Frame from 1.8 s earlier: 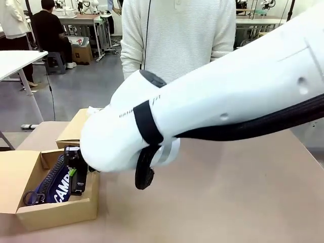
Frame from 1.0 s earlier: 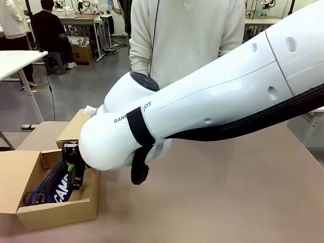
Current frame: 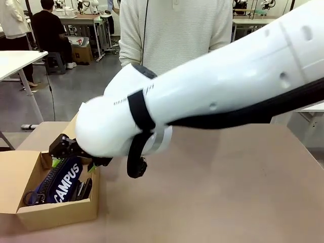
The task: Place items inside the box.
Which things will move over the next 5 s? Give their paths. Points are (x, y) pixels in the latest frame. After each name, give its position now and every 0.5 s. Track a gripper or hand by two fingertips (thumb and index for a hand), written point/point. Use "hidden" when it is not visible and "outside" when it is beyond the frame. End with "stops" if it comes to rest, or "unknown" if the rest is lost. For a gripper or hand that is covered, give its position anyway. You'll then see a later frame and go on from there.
robot's right gripper: (88, 170)/(56, 164) (127, 159)/(100, 147) (207, 160)/(191, 146) (209, 152)/(195, 135) (262, 112)/(263, 81) outside outside outside stops

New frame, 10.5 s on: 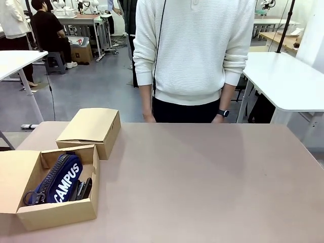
cardboard box with hinged lid: (48, 186) (48, 186) (48, 186) (48, 186) (48, 187) (48, 188) (48, 188) (51, 191) (54, 191) (58, 190) (59, 189)
blue CAMPUS pencil case: (57, 183) (57, 183) (57, 183) (56, 183) (56, 184) (55, 185) (55, 185) (52, 190) (51, 192) hidden hidden
hand on the right: (212, 130)/(214, 138) (212, 130)/(214, 138) (212, 130)/(215, 138) (213, 131)/(216, 139) (214, 132)/(217, 140) stops
robot's left gripper: outside outside outside outside outside outside outside outside outside/(6, 115) (7, 118)/(12, 92) (25, 149)/(32, 124)

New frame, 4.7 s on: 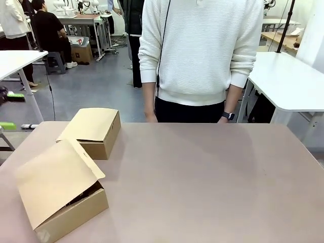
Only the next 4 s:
robot's left gripper: (17, 127)/(24, 101) (24, 145)/(32, 119) (33, 153)/(41, 128) (59, 163)/(68, 140) (69, 173)/(78, 151) (68, 172)/(77, 151) (31, 158)/(43, 132) (31, 159)/(46, 134) outside/(30, 119)

